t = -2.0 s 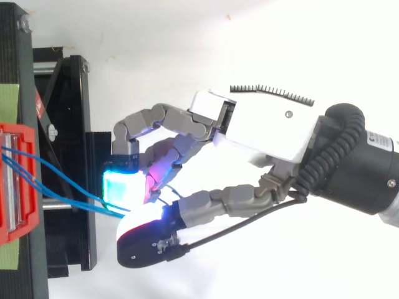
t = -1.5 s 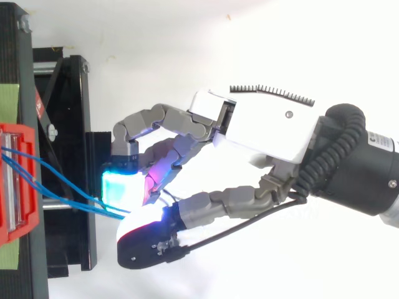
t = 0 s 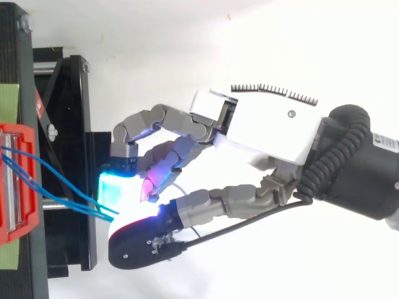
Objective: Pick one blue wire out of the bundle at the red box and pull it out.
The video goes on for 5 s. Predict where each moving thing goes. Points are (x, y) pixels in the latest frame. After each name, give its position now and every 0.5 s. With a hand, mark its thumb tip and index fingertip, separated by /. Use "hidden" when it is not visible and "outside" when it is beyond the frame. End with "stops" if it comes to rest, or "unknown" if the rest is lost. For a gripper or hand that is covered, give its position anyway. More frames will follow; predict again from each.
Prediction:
blue wire: (94, 201) (75, 192) (78, 196) (82, 197) (81, 196) (78, 196) (77, 198) (83, 202) (89, 207) (94, 207) (94, 208)
pair of blue wires: (89, 211) (76, 201) (81, 205) (86, 205) (83, 204) (80, 206) (79, 209) (82, 210) (85, 212) (90, 210) (89, 211)
robot hand: (115, 228)/(117, 212) (109, 218)/(113, 209) (123, 206)/(129, 194) (135, 200)/(135, 179) (105, 224)/(99, 199) (108, 224)/(101, 207) (110, 224)/(103, 214) (110, 226)/(107, 217) (109, 229)/(110, 221) (115, 228)/(120, 217) (112, 230)/(118, 218)

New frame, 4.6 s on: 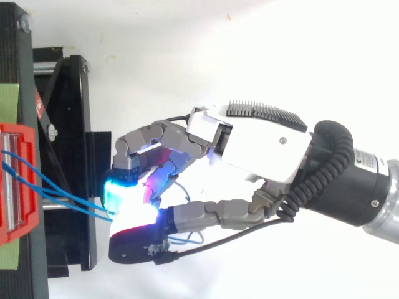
blue wire: (95, 206) (94, 208) (92, 222) (90, 235) (90, 229) (89, 222) (86, 225) (82, 230) (80, 230) (79, 234) (80, 241)
pair of blue wires: (90, 209) (89, 212) (87, 225) (85, 239) (85, 235) (84, 229) (82, 235) (79, 240) (78, 242) (77, 247) (77, 251)
robot hand: (115, 227)/(122, 216) (112, 231)/(117, 219) (108, 244)/(110, 236) (104, 258)/(103, 253) (106, 248)/(106, 247) (110, 236)/(110, 239) (110, 244)/(107, 246) (110, 258)/(103, 252) (109, 260)/(100, 253) (105, 265)/(95, 259) (99, 273)/(96, 264)

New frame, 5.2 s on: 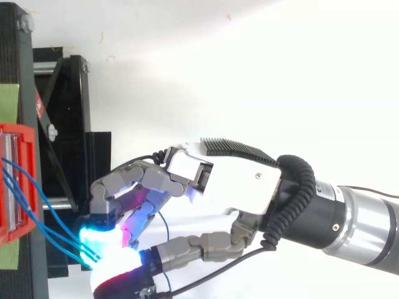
blue wire: (82, 243) (81, 243) (78, 242) (76, 241) (75, 240) (80, 242) (80, 243) (87, 238) (95, 234) (99, 228) (101, 223)
pair of blue wires: (77, 252) (77, 252) (73, 257) (71, 259) (70, 257) (72, 258) (72, 260) (76, 258) (80, 256) (82, 249) (83, 238)
robot hand: (97, 276)/(99, 265) (95, 276)/(98, 265) (89, 278)/(91, 268) (86, 274)/(87, 265) (85, 266)/(87, 258) (90, 280)/(96, 266) (90, 282)/(92, 270) (103, 277)/(104, 265) (116, 272)/(115, 260) (125, 267)/(124, 255) (132, 261)/(131, 251)

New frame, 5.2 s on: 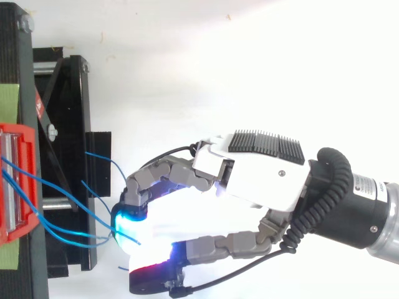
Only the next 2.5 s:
robot's hand: (153, 240) (155, 241) (159, 244) stops

